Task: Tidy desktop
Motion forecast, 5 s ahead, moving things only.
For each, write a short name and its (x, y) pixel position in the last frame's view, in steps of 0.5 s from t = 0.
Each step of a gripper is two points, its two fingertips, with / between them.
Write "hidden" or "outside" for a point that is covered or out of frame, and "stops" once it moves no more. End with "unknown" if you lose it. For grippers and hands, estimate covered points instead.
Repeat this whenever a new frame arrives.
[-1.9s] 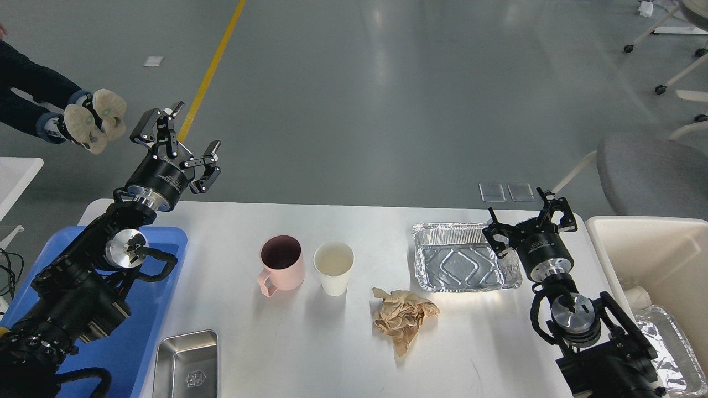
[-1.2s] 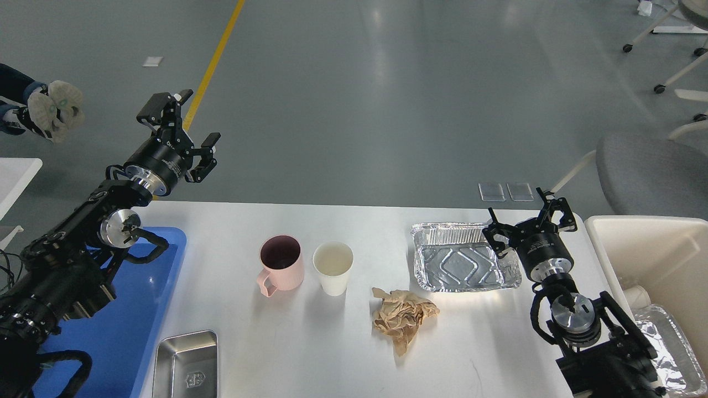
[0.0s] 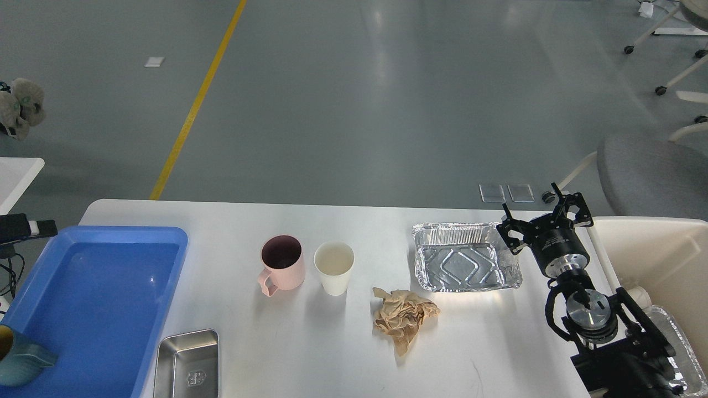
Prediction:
pink mug: (281, 264) (281, 264) (281, 264) (281, 264) (281, 264) (281, 264) (281, 264) (281, 264) (281, 264) (284, 270) (267, 265)
robot's left gripper: (52, 226)/(12, 245) outside (49, 173)/(4, 194) (214, 186)/(175, 196) (255, 224)/(217, 230) (272, 240)/(235, 248) (284, 249)/(249, 256) (275, 254)/(254, 257) (271, 258)/(259, 259) (270, 263)/(270, 263) (250, 260)/(250, 260)
robot's right gripper: (550, 180)/(507, 200) (556, 177)/(512, 197) (561, 174)/(517, 194) (569, 159)/(523, 180) (575, 163)/(529, 184) (576, 164)/(530, 185) (576, 168)/(530, 189) (576, 170)/(530, 191) (576, 174)/(531, 194) (577, 178)/(531, 198) (576, 180)/(531, 201)

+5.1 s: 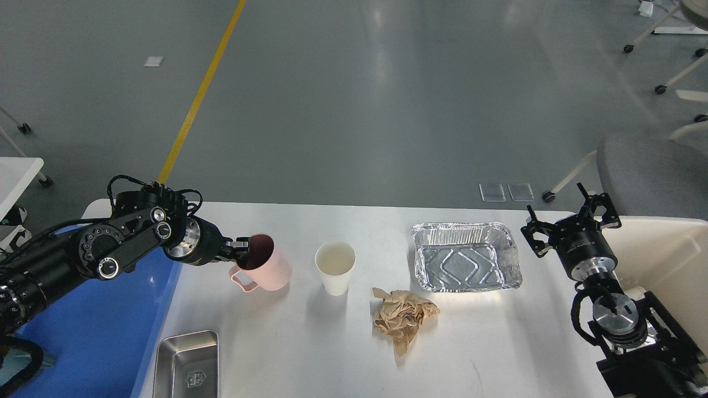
pink mug: (262, 263) (245, 122) (186, 99) (119, 186) (97, 281) (71, 338) (86, 360) (87, 357) (87, 363) stops
robot's left gripper: (244, 257)/(244, 257) (219, 110)/(219, 110) (155, 19)/(155, 19) (27, 133)/(27, 133) (68, 277)/(68, 277) (40, 334)/(40, 334) (64, 358)/(64, 358) (72, 344)/(46, 352) (66, 292)/(9, 310) (78, 190)/(33, 217) (109, 108)/(87, 145)
robot's right gripper: (576, 181)/(531, 201) (576, 181)/(531, 202) (577, 181)/(532, 201) (584, 178)/(538, 199) (584, 175)/(538, 196) (585, 177)/(540, 198) (587, 179)/(541, 200) (584, 176)/(539, 197) (587, 177)/(541, 199) stops

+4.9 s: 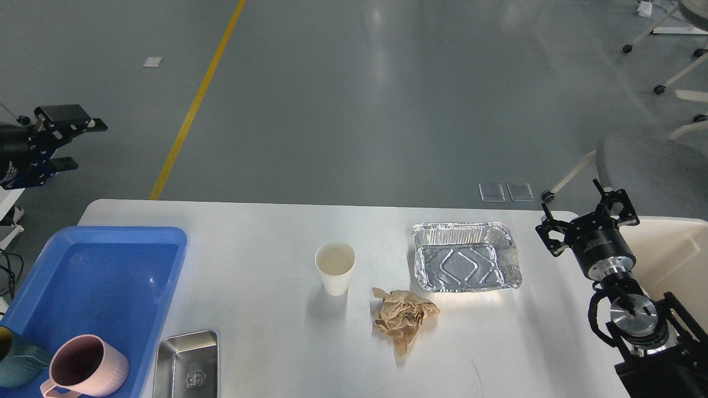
robot's left gripper: (103, 124)/(76, 159) (129, 86)/(112, 116) (116, 148)/(91, 177) (11, 159)/outside outside (137, 245)/(92, 264) (177, 286)/(130, 299) (166, 311)/(116, 323) (178, 320)/(130, 332) (179, 323)/(130, 335) (203, 335)/(156, 344)

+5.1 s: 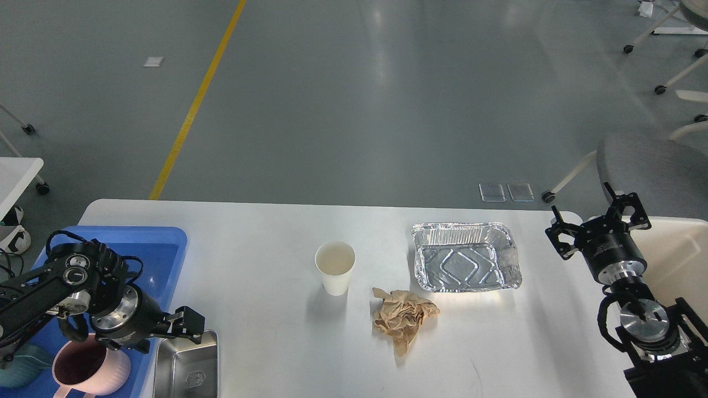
small stainless steel tray: (186, 367) (186, 367) (186, 367) (186, 367) (189, 368) (180, 363) (196, 346) (204, 300) (211, 200) (183, 127) (121, 157)
robot's left gripper: (199, 336)/(152, 346) (192, 341)/(145, 350) (189, 350)/(143, 360) (176, 362)/(156, 366) (162, 367)/(162, 367) (152, 356)/(152, 356) (170, 335)/(170, 335) (176, 298)/(176, 298) (181, 203)/(181, 203) (140, 124)/(140, 124) (79, 162)/(79, 162)

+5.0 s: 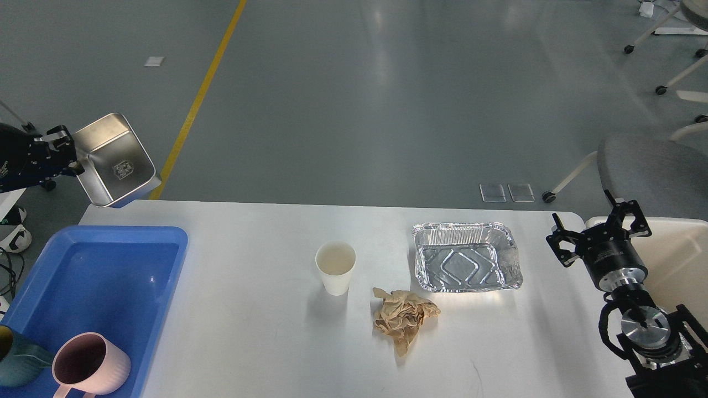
small stainless steel tray: (115, 160) (92, 202) (97, 214) (99, 236) (101, 258) (105, 274) (106, 282) stops
robot's left gripper: (75, 170)/(75, 170) (46, 225)/(46, 225) (59, 221)/(59, 221) (56, 251)/(56, 251) (67, 276)/(67, 276) (74, 287)/(71, 290) (83, 282)/(59, 305) (119, 194)/(98, 233) (157, 84)/(182, 133) (187, 128)/(232, 152) (191, 143)/(236, 162)
robot's right gripper: (603, 188)/(556, 209) (600, 190)/(554, 212) (599, 192)/(552, 213) (593, 194)/(548, 215) (593, 194)/(547, 215) (591, 197)/(546, 218) (592, 197)/(546, 218) (591, 196)/(546, 217) (587, 188)/(540, 210) (581, 186)/(534, 207) (573, 172)/(525, 193)

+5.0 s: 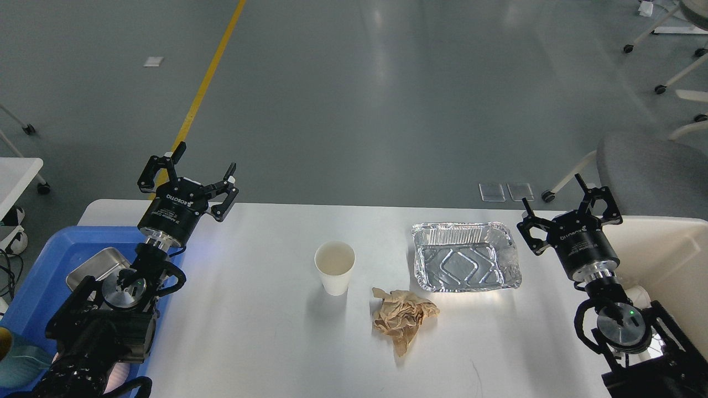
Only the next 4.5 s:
robot's left gripper: (191, 143)/(236, 162) (184, 152)/(229, 171) (185, 154)/(229, 173) (188, 164)/(232, 184) (193, 173)/(235, 194) (189, 172)/(232, 193) (186, 174)/(229, 194) (186, 181)/(228, 201) (181, 187)/(224, 207) (180, 191)/(222, 211)
robot's right gripper: (573, 172)/(525, 193) (576, 167)/(532, 195) (553, 178)/(527, 216) (630, 209)/(657, 242) (691, 175)/outside (699, 160)/outside (627, 227)/(674, 243) (536, 238)/(577, 245) (494, 242)/(532, 245) (490, 250)/(529, 252)

